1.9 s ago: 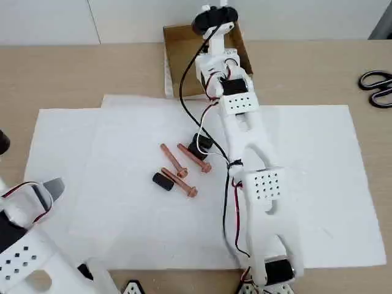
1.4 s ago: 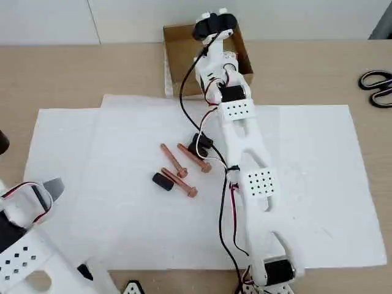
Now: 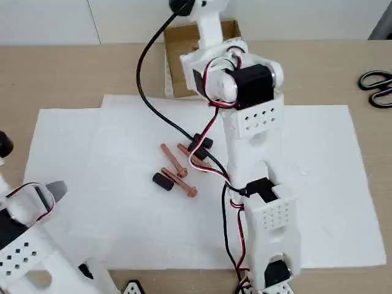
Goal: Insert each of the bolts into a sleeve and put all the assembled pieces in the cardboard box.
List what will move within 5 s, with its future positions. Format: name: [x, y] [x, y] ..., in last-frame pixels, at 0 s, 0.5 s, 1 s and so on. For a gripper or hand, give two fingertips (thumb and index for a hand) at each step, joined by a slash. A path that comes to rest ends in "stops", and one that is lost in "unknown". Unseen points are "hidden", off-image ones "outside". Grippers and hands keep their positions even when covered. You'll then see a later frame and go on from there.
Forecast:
copper bolt: [200, 49] [169, 143] [159, 145] [154, 147] stops
left gripper: [36, 184]/[64, 181] [36, 184]/[64, 181] [36, 184]/[64, 181] [36, 184]/[64, 181] [36, 184]/[64, 181] [31, 182]/[62, 176] [27, 178]/[64, 170] [52, 179]/[91, 177] [64, 182]/[99, 179] [77, 199]/[110, 189] [77, 199]/[110, 189]
right gripper: [197, 51]/[208, 48] [221, 58]/[233, 55] [214, 62]/[227, 59] [202, 68]/[217, 64] [193, 74]/[209, 68] [208, 65]/[226, 59] [239, 65]/[262, 60] [265, 158]/[290, 151] [254, 180]/[278, 170] [249, 184]/[269, 173] [246, 189]/[265, 179]

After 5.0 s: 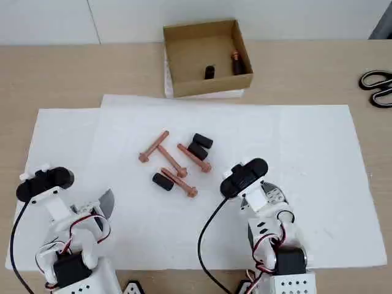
black sleeve: [209, 73] [209, 73] [217, 106] [227, 147] [225, 154] stops
left gripper: [77, 199]/[110, 189] [77, 199]/[110, 189] [77, 199]/[110, 189] [77, 199]/[110, 189] [77, 199]/[110, 189] [77, 199]/[110, 189] [78, 199]/[111, 189] [79, 199]/[113, 189] [80, 200]/[115, 189] [80, 200]/[116, 188] [66, 194]/[101, 181]
right gripper: [246, 189]/[265, 179] [246, 189]/[265, 179] [246, 189]/[265, 179] [246, 189]/[265, 179] [246, 189]/[265, 179] [246, 189]/[265, 179] [246, 189]/[265, 179] [246, 189]/[265, 179] [246, 189]/[265, 179] [246, 189]/[265, 179] [272, 175]/[297, 168]
hand on the right: outside [235, 81]/[218, 70] [235, 114]/[218, 104] [236, 154]/[219, 148] outside outside outside outside outside outside outside

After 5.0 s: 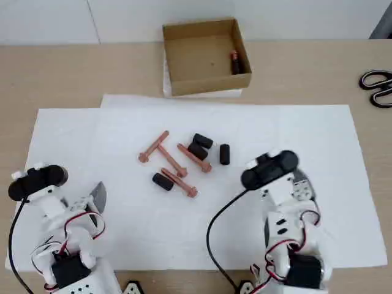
black sleeve: [163, 181] [163, 181] [163, 181] hidden hidden hidden hidden [163, 181] [163, 181] [183, 174] [216, 161]
left gripper: [66, 194]/[101, 181] [57, 196]/[88, 185] [50, 198]/[79, 189] [50, 199]/[80, 191] [50, 199]/[80, 191] [50, 199]/[80, 191] [50, 199]/[80, 191] [50, 199]/[80, 191] [50, 199]/[81, 191] [51, 196]/[82, 188] [51, 190]/[83, 183]
right gripper: [272, 175]/[297, 168] [264, 150]/[289, 146] [249, 132]/[273, 129] [199, 159]/[219, 149] [163, 183]/[181, 169] [155, 188]/[173, 174] [154, 185]/[169, 171] [156, 184]/[166, 172] [157, 184]/[165, 174] [177, 176]/[186, 168] [210, 161]/[220, 156]

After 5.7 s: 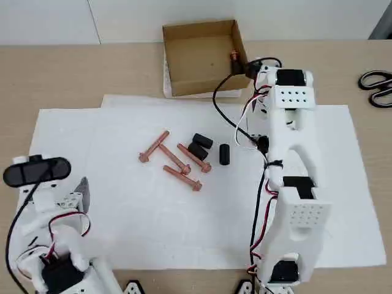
black sleeve: [263, 144] [262, 152] [261, 156] [260, 159] [262, 150] [262, 150] [259, 151] [259, 151] [259, 151] [256, 151] [253, 151]
copper bolt: [183, 178] [183, 178] [183, 178] [183, 178] [183, 178] [183, 178] [183, 178] [183, 178] [176, 174] stops
left gripper: [52, 183]/[85, 176] [60, 159]/[96, 153] [78, 150]/[115, 148] [95, 146]/[132, 147] [108, 143]/[145, 145] [126, 125]/[160, 130] [131, 137]/[155, 150] [136, 138]/[154, 154] [143, 141]/[151, 149] [140, 144]/[148, 151] [140, 147]/[146, 155]
right gripper: [257, 140]/[269, 140] [255, 149]/[268, 149] [254, 154]/[267, 153] [253, 157]/[266, 157] [255, 146]/[268, 146] [255, 146]/[268, 146] [253, 147]/[266, 147] [252, 147]/[265, 147] [252, 147]/[265, 147] [249, 148]/[262, 147] [247, 148]/[260, 147]

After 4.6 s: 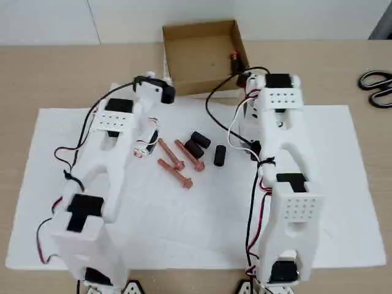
copper bolt: [148, 142] [154, 146] [141, 154] [142, 154] [143, 155] [143, 155] [143, 155] [143, 155] [143, 157] [143, 160] [143, 162]
black sleeve: [255, 151] [253, 151] [253, 151] [245, 152] stops
left gripper: [140, 145]/[147, 151] [140, 147]/[145, 156] [127, 150]/[129, 159] [129, 148]/[130, 157] [128, 126]/[133, 133] [129, 147]/[141, 146] [130, 163]/[154, 144] [129, 169]/[151, 145] [126, 167]/[139, 152] [126, 164]/[136, 154] [130, 160]/[139, 153]
right gripper: [249, 148]/[262, 147] [246, 148]/[259, 147] [246, 148]/[259, 147] [238, 149]/[251, 148] stops

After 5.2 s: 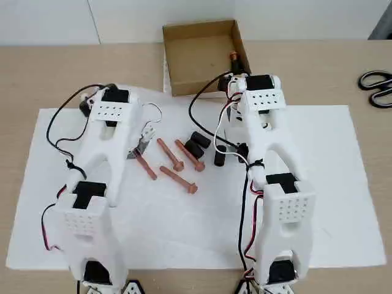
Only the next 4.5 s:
copper bolt: [143, 163] [142, 163] [140, 164] [140, 165] [143, 166] [146, 155] [143, 132] [134, 119] [136, 111] [141, 110]
black sleeve: [243, 153] [243, 153] [243, 153] [243, 153] [243, 152] [244, 146] [245, 127] [233, 118] [226, 123] hidden
left gripper: [131, 158]/[140, 153] [132, 158]/[143, 156] [134, 158]/[146, 158] [136, 158]/[149, 161] [140, 158]/[148, 160] [143, 145]/[151, 147] [140, 121]/[148, 122] [130, 108]/[139, 108] [131, 100]/[140, 100] [135, 99]/[144, 99]
right gripper: [236, 149]/[249, 148] [236, 149]/[249, 148] [236, 149]/[249, 148] [236, 149]/[249, 148] [237, 149]/[249, 148] [238, 144]/[251, 142] [239, 125]/[252, 124] [227, 119]/[240, 115] [220, 126]/[233, 121] [223, 135]/[236, 130]

